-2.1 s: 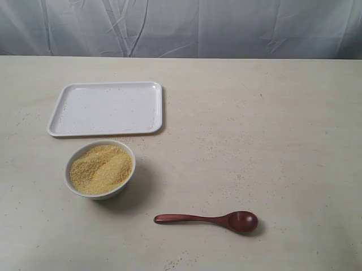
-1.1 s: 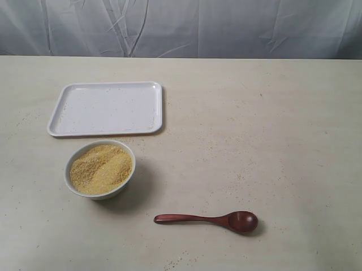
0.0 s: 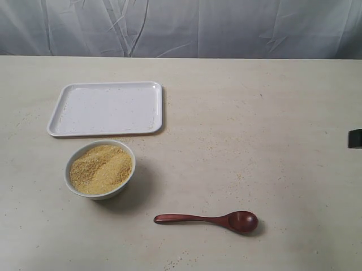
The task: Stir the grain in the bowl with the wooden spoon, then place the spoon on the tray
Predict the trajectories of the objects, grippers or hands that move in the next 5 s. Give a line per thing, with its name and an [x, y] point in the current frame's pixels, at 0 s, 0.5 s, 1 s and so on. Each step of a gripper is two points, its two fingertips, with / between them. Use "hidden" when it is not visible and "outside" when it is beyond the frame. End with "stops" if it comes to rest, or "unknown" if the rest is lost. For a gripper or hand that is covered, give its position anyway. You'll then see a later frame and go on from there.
dark red wooden spoon: [212, 221] [212, 221] [212, 221] [209, 192] [176, 168] [123, 147] [111, 151] [109, 156] stops
robot's right gripper: outside [217, 181]/[233, 170] [181, 227]/[189, 203] [182, 216]/[186, 208] [161, 102]/[171, 101] [133, 112]/[140, 116] [130, 127]/[137, 133] [104, 119]/[134, 132] [111, 175]/[111, 175] [155, 139]/[155, 139] [143, 114]/[143, 114]

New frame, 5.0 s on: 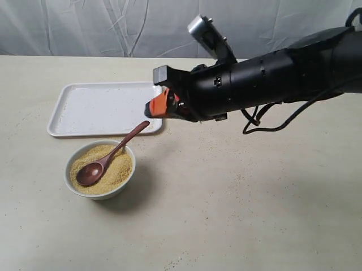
dark red wooden spoon: [109, 156] [109, 156] [109, 156] [109, 156] [109, 156] [110, 156] [110, 151] [104, 131] [115, 113] [113, 126] [107, 120]
robot's right gripper: [143, 114]/[143, 114] [167, 118]/[167, 118] [126, 118]/[126, 118] [145, 127]/[158, 138] [138, 129]/[147, 142] [129, 122]/[138, 134] [137, 121]/[139, 124] [125, 94]/[127, 97] [115, 75]/[119, 75] [102, 107]/[106, 106] [103, 81]/[107, 80]

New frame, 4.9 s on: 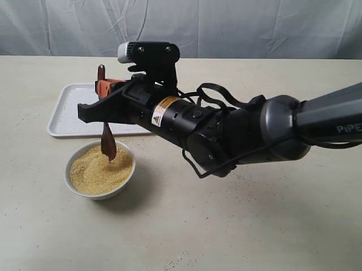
dark red wooden spoon: [106, 117] [114, 131] [99, 121] [98, 130] [107, 113] [105, 128] [102, 120] [108, 130] [100, 123] [110, 105] [121, 87]
robot's right gripper: [99, 86]/[104, 85] [105, 106]/[110, 105] [91, 86]/[96, 84] [91, 111]/[95, 110] [102, 80]/[106, 79] [104, 104]/[108, 103] [93, 82]/[98, 81] [91, 108]/[96, 106] [81, 92]/[86, 90] [102, 26]/[106, 24] [100, 82]/[102, 79]

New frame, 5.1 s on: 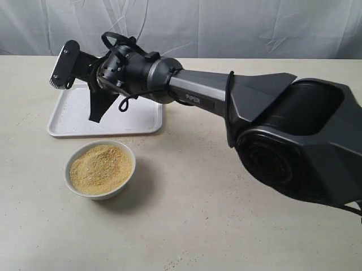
dark red wooden spoon: [123, 84] [118, 89] [121, 110] stops
robot's right gripper: [101, 84]/[102, 81] [93, 81]/[94, 77] [90, 96]/[98, 79] [111, 89]/[112, 88] [221, 82]/[221, 82] [315, 86]/[315, 86] outside outside outside outside outside

